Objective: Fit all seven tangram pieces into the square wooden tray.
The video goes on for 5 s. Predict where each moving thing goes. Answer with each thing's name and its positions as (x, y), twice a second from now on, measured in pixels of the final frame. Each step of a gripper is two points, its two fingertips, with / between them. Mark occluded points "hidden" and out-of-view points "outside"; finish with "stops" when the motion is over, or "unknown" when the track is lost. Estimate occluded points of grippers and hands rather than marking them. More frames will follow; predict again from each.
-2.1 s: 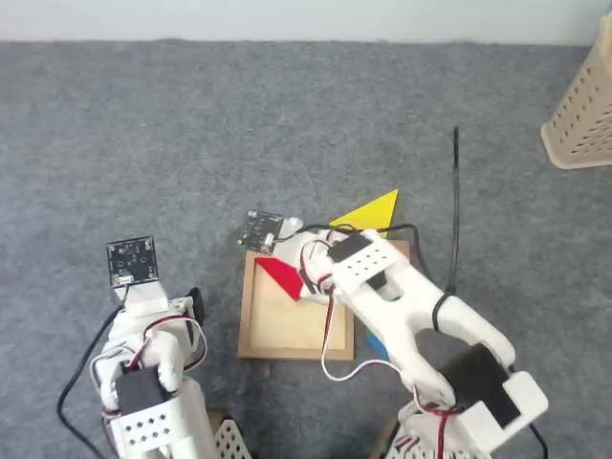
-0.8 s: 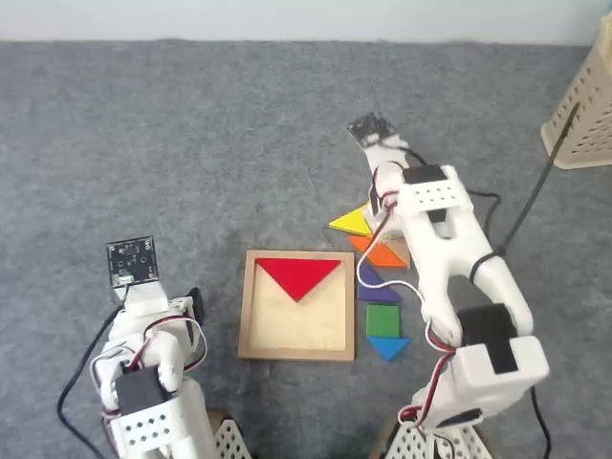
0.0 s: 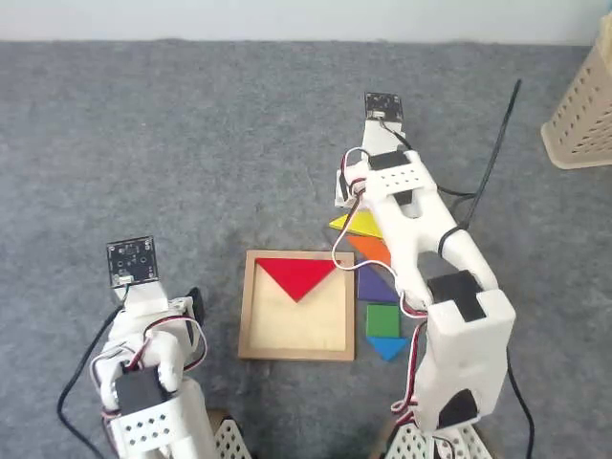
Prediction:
yellow large triangle: (371, 218) (369, 218) (368, 218) (370, 219) (393, 226) (401, 230) (406, 232) (410, 235) (413, 238) (413, 240) (417, 244)
orange parallelogram: (377, 251) (376, 252) (376, 252) (375, 253) (376, 257) (379, 262) (384, 267) (388, 272) (390, 274) (391, 279) (394, 286)
tan small triangle: hidden hidden (402, 251) (401, 251) (401, 252) (404, 256) (408, 260) (412, 265) (413, 268) (411, 270) (414, 274)
right gripper: (360, 207)/(394, 208) (355, 207)/(392, 212) (351, 207)/(390, 215) (352, 212)/(392, 220) (373, 218)/(416, 219) (379, 224)/(422, 223) (381, 230)/(424, 228) (383, 237)/(426, 233) (384, 244)/(427, 240) (387, 248)/(431, 245) (396, 249)/(440, 247)

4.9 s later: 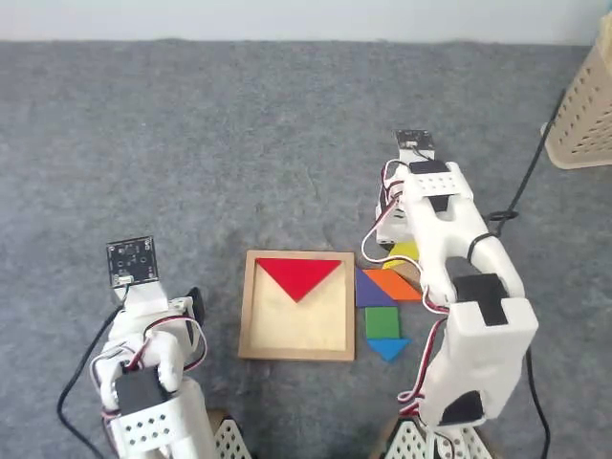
yellow large triangle: (415, 243) (427, 250) (427, 251) (428, 247) (426, 244) (422, 243) (430, 241) (438, 237) (437, 236) (433, 235) (430, 233)
right gripper: (390, 250)/(436, 248) (419, 245)/(455, 243) (408, 265)/(451, 262) (407, 259)/(450, 257) (402, 254)/(446, 254) (397, 253)/(440, 255) (406, 250)/(447, 257) (425, 242)/(462, 253) (437, 235)/(473, 248) (424, 235)/(465, 245) (412, 235)/(457, 243)

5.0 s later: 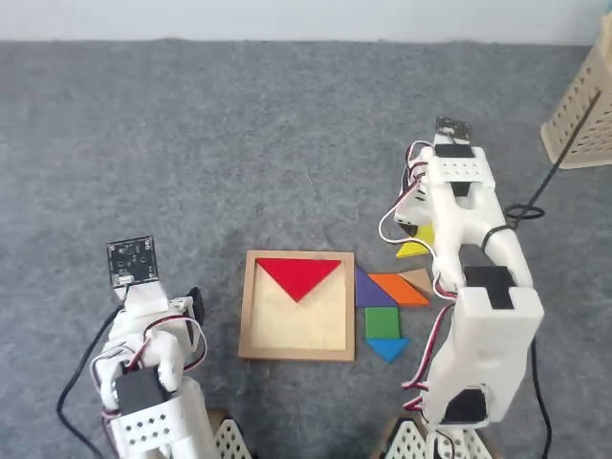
yellow large triangle: (430, 233) (431, 235) (430, 239) (426, 241) (424, 244) (425, 243) (427, 240) (426, 236) (426, 232) (427, 229) (427, 226)
right gripper: (412, 235)/(457, 243) (409, 236)/(459, 248) (409, 240)/(460, 250) (409, 236)/(455, 235) (415, 246)/(454, 242) (417, 248)/(456, 245) (419, 249)/(458, 248) (411, 243)/(451, 247) (410, 236)/(450, 240) (413, 231)/(453, 229) (417, 225)/(457, 219)

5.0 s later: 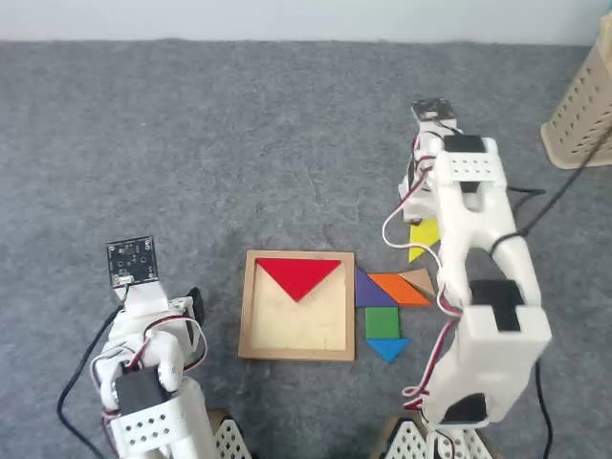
yellow large triangle: (427, 226) (425, 227) (418, 227) (387, 233) (292, 268) (269, 282) (268, 290) (266, 297) (268, 301) stops
right gripper: (417, 225)/(457, 219) (405, 241)/(438, 231) (404, 240)/(426, 233) (381, 244)/(398, 237) (289, 280)/(305, 271) (266, 294)/(282, 286) (264, 301)/(281, 294) (262, 308)/(279, 302) (263, 311)/(281, 305) (265, 310)/(288, 302) (271, 306)/(294, 298)

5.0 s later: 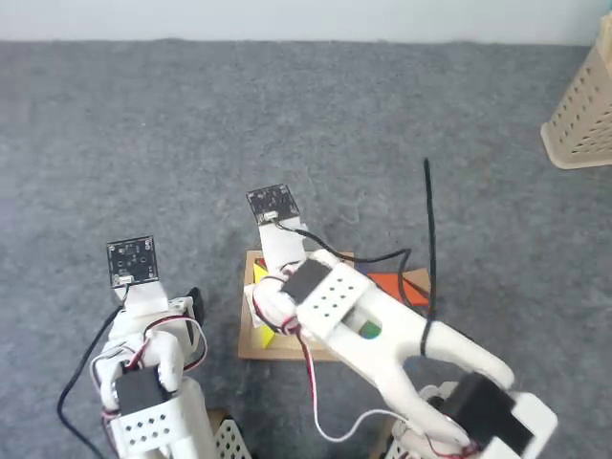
right gripper: (271, 306)/(294, 298) (275, 312)/(297, 301) (299, 297)/(321, 287) (323, 282)/(344, 273) (343, 270)/(363, 262) stops

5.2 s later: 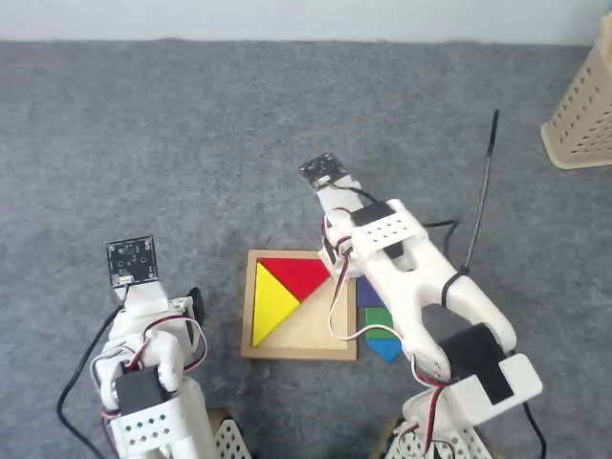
yellow large triangle: (270, 304) (270, 304) (271, 304) (273, 305) (272, 306) (272, 306) (272, 306) (273, 307) (288, 294) (307, 278) (308, 265)
square wooden tray: (300, 305) (301, 305) (301, 305) (302, 305) (302, 306) (302, 306) (302, 306) (303, 306) (318, 293) (336, 276) (338, 263)
red large triangle: (301, 273) (301, 273) (301, 273) (302, 273) (302, 273) (302, 273) (302, 274) (301, 274) (315, 262) (332, 245) (331, 232)
orange parallelogram: hidden hidden (399, 289) (399, 288) (399, 288) hidden hidden (402, 288) (411, 284) (424, 280) (429, 279)
purple medium triangle: (371, 294) (371, 294) (371, 294) (373, 294) (374, 294) (374, 294) (374, 294) (374, 294) (389, 295) (409, 296) (412, 296)
tan small triangle: hidden hidden (420, 279) (420, 277) (420, 277) hidden hidden hidden hidden hidden (445, 267)
green square: (382, 322) (382, 322) (382, 322) (382, 322) (382, 322) (382, 322) (383, 323) (383, 323) (397, 325) (416, 327) (418, 329)
blue small triangle: (387, 347) (387, 347) (387, 347) (387, 347) (387, 347) (387, 347) (388, 347) (388, 348) (397, 350) (406, 353) (406, 353)
right gripper: (347, 272)/(362, 261) (348, 268)/(363, 258) (348, 265)/(363, 255) (352, 247)/(371, 238) (380, 238)/(403, 232) (358, 261)/(377, 251) (345, 273)/(362, 261) (346, 269)/(360, 259) (360, 255)/(374, 246) (377, 237)/(391, 231) (376, 225)/(392, 223)

